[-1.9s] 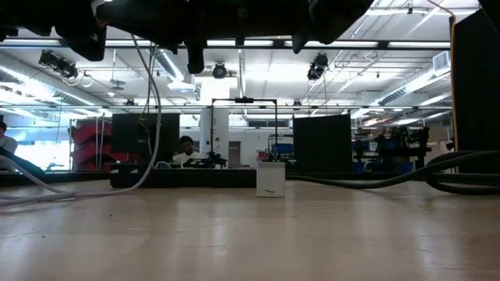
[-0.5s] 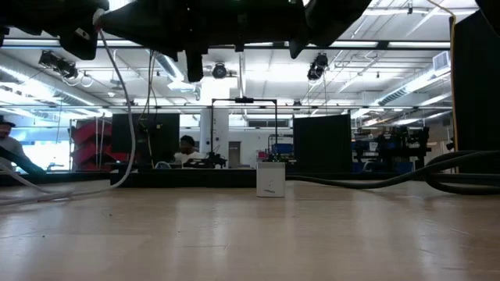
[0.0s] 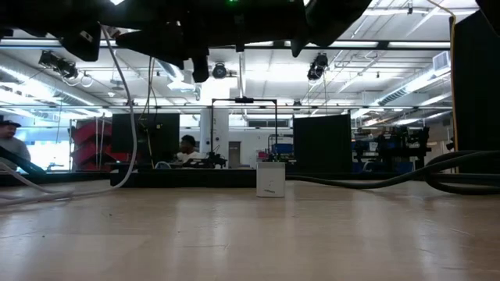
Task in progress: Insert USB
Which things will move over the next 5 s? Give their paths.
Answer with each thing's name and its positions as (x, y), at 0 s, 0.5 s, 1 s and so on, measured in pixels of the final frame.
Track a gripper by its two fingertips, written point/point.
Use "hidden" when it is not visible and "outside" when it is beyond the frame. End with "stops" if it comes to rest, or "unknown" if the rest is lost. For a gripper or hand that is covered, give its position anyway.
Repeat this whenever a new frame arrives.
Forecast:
robot's left gripper: (111, 5)/(111, 5) (113, 7)/(113, 7) (112, 3)/(112, 3) outside (114, 24)/(102, 14) (106, 42)/(96, 33) (100, 11)/outside (107, 9)/outside (118, 10)/outside (135, 11)/outside (132, 3)/outside
robot's right gripper: (100, 20)/(114, 38) (108, 38)/(113, 44) (107, 39)/(107, 39) (107, 33)/(107, 33) (108, 29)/(108, 29) (107, 26)/(107, 26) (109, 5)/(109, 5) outside (109, 6)/(109, 6) (109, 12)/(109, 12) (108, 16)/(108, 16)

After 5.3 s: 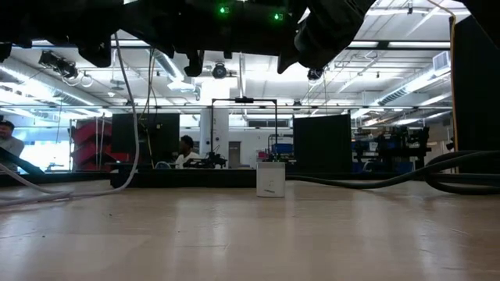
white USB wall charger: (270, 179) (270, 179) (270, 179) (270, 179) (270, 179) (270, 179) (272, 179) (282, 178) (288, 178) stops
robot's left gripper: (134, 14)/(125, 3) (119, 6)/outside (120, 13)/(109, 0) (129, 15)/(119, 2) (132, 13)/(130, 12) (132, 20)/(131, 20) (133, 42)/(132, 42) (139, 59)/(139, 59) stops
robot's right gripper: (108, 15)/(108, 15) (105, 11)/(105, 11) (106, 12)/(106, 12) (107, 14)/(107, 14) (107, 19)/(107, 19) (105, 37)/(110, 44) (177, 92)/(187, 103) (247, 151)/(252, 152) (265, 165)/(270, 163) (285, 145)/(265, 135) (293, 150)/(268, 139)

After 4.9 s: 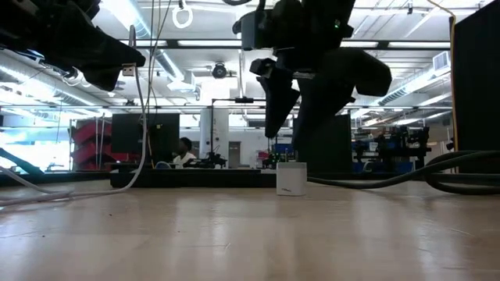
white USB wall charger: (291, 178) (291, 178) (290, 177) (276, 176) (220, 174) (221, 177) (225, 179) (226, 179) (210, 169) (199, 165) (221, 177)
robot's right gripper: (294, 149)/(271, 139) (296, 163)/(268, 149) (297, 186)/(272, 173) (282, 180)/(272, 174) (166, 158)/(166, 158) (176, 143)/(178, 142) (217, 151)/(216, 143) (216, 179)/(231, 172) (211, 195)/(217, 190) (153, 154)/(164, 155) (210, 189)/(219, 190)

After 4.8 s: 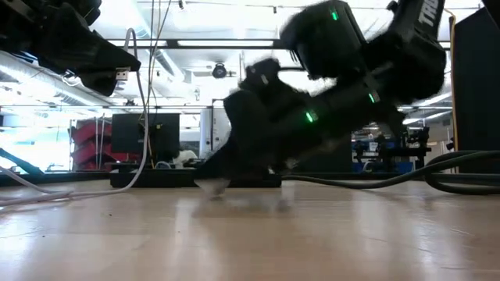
white USB wall charger: (212, 176) (234, 179) (234, 179) (239, 176) (256, 171) (273, 171) (257, 181) (245, 182) (240, 182) (228, 182) (216, 182)
robot's right gripper: (195, 179)/(203, 180) (211, 205)/(232, 204) (218, 205)/(232, 204) (223, 204)/(233, 202) (252, 179)/(257, 176) (280, 185)/(286, 185) (281, 196)/(287, 190) (257, 205)/(269, 207) (267, 200)/(273, 198) (233, 198)/(242, 191) (212, 185)/(221, 179)

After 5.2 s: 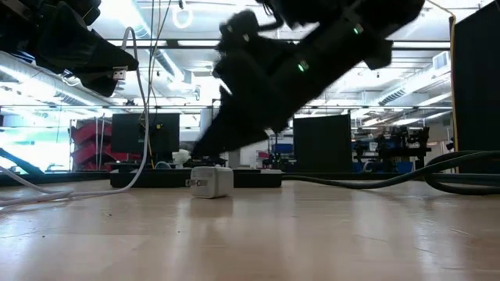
white USB wall charger: (211, 182) (229, 181) (252, 180) (249, 180) (243, 180) (241, 180) (239, 180) (243, 180) (258, 180) (267, 180) (267, 180)
robot's right gripper: (192, 159)/(206, 156) (173, 168)/(186, 172) (224, 209)/(231, 206) (231, 139)/(245, 146) (244, 171)/(258, 174) (229, 142)/(234, 140) (237, 143)/(233, 143) (234, 156)/(229, 151) (241, 179)/(234, 171) (232, 164)/(234, 158) (251, 155)/(268, 154)

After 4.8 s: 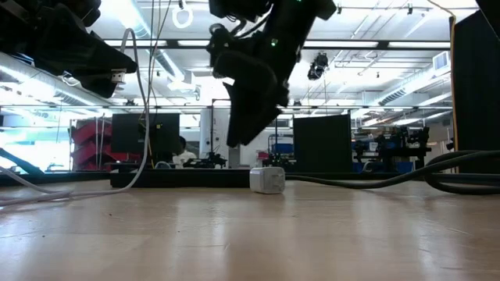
white USB wall charger: (267, 180) (267, 180) (267, 180) (267, 180) (267, 180) (258, 180) (172, 114) (203, 61) (197, 65) (190, 54) (192, 47)
white USB cable: (145, 156) (145, 156) (145, 156) (145, 156) (145, 156) (145, 156) (150, 148) (155, 138) (167, 133) (180, 135) (180, 135)
robot's left gripper: (133, 65)/(132, 64) (132, 64)/(131, 63) (132, 63)/(131, 63) (132, 65)/(131, 64) (131, 65)/(131, 64) (131, 65)/(130, 64) (139, 31)/(138, 30) outside outside outside outside
robot's right gripper: (231, 148)/(243, 146) (249, 155)/(273, 157) (257, 189)/(282, 187) (255, 197)/(281, 196) (257, 198)/(279, 198) (259, 197)/(268, 198) (142, 124)/(156, 128) (198, 47)/(206, 58) (171, 74)/(180, 79) (169, 56)/(178, 66) (169, 47)/(177, 59)

